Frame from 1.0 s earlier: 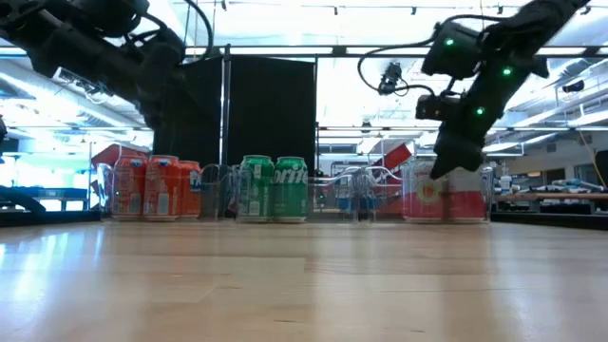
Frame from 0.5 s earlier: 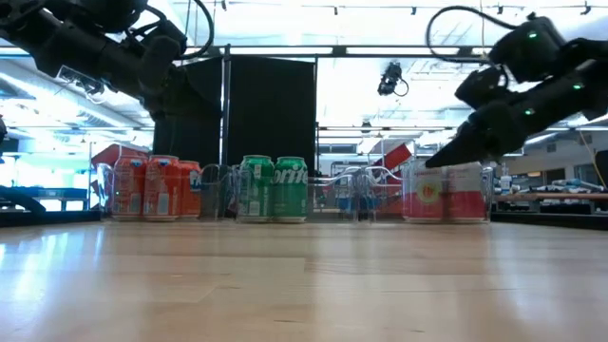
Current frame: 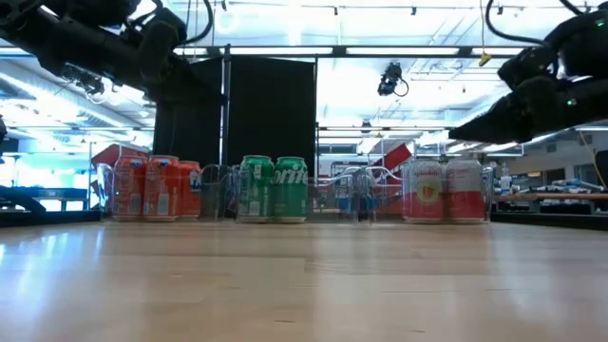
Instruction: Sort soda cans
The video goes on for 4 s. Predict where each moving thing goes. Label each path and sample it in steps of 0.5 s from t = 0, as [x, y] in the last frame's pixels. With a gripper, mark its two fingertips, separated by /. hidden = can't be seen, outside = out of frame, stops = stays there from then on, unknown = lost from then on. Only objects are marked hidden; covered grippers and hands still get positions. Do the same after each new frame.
robot's left gripper: [227, 102]/[227, 101] [231, 68]/[230, 67] [186, 61]/[186, 60] [162, 87]/[162, 86] [157, 87]/[156, 86] [159, 79]/[158, 78] stops
robot's right gripper: [448, 135]/[448, 135] [460, 120]/[460, 120] [460, 120]/[460, 120] [458, 128]/[458, 128] stops

